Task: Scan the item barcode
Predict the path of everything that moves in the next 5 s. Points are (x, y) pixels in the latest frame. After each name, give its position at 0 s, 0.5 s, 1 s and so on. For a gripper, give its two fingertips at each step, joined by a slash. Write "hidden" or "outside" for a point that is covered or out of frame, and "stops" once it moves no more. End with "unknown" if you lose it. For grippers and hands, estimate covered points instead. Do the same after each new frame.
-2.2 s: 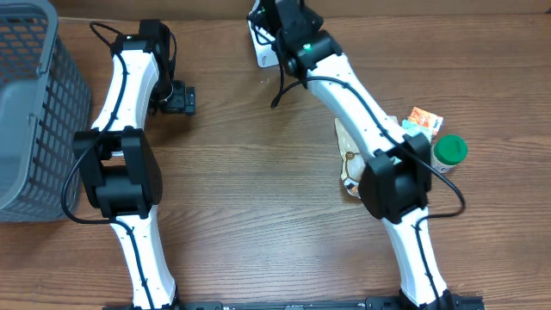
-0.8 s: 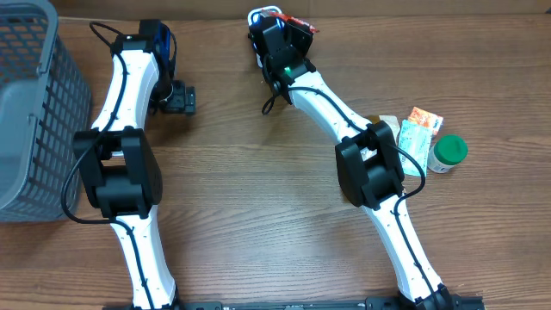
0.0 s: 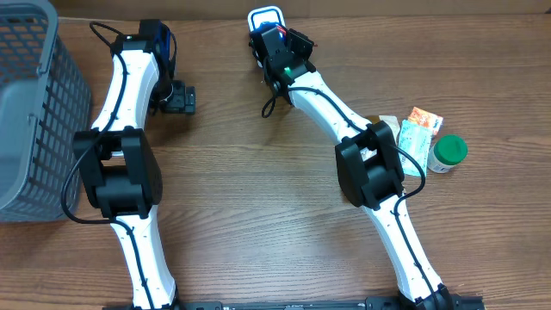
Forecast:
red stick packet: (291, 33) hidden hidden hidden (340, 145) (335, 147) (330, 149) stops
beige and brown snack pouch: (370, 158) (370, 158) (370, 158) (371, 158) (371, 158) (370, 157) (370, 156) (368, 151) (364, 142) stops
robot's right gripper: (305, 43)/(305, 43) (315, 34)/(315, 34) (346, 101)/(346, 101) (347, 139)/(347, 139) (345, 157)/(345, 157) (337, 155)/(350, 155) (325, 154)/(361, 154) (316, 127)/(350, 125) (311, 110)/(345, 107) (312, 107)/(346, 105) (321, 68)/(361, 62)

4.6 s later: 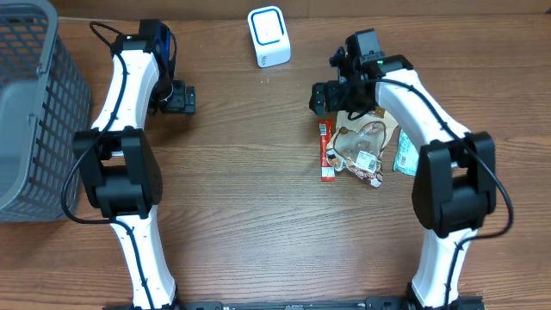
robot's right gripper: (312, 104)/(346, 101) (323, 65)/(364, 58) (340, 59)/(387, 48) (379, 77)/(436, 59) (404, 131)/(463, 112) (400, 163)/(452, 151) (402, 168)/(453, 156) (389, 170)/(435, 161) (382, 177)/(424, 170) stops

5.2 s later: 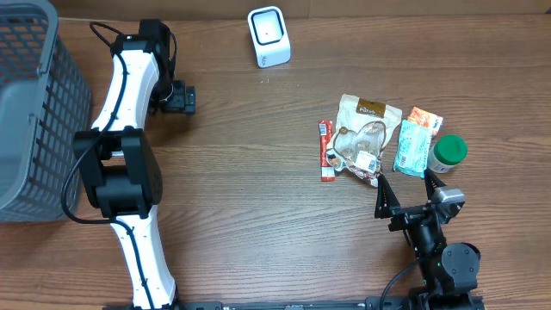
robot's left gripper: (150, 113)/(189, 114) (155, 113)/(193, 114) (129, 77)/(176, 78) (34, 80)/(113, 75) outside/(74, 212) (21, 272)/(107, 262) (68, 275)/(138, 268) (64, 255)/(133, 243) (46, 205)/(122, 195) (68, 182)/(140, 179) (114, 168)/(170, 167)

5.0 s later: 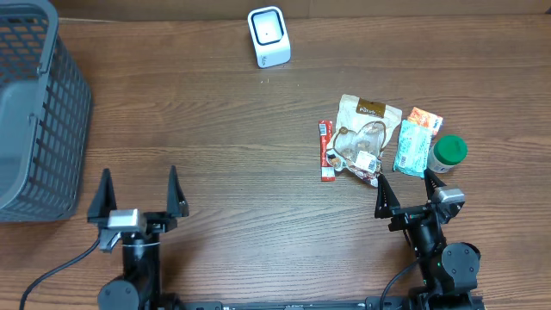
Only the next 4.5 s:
robot's left gripper: (114, 168)/(170, 167) (132, 179)/(180, 176) (135, 182)/(183, 181) stops

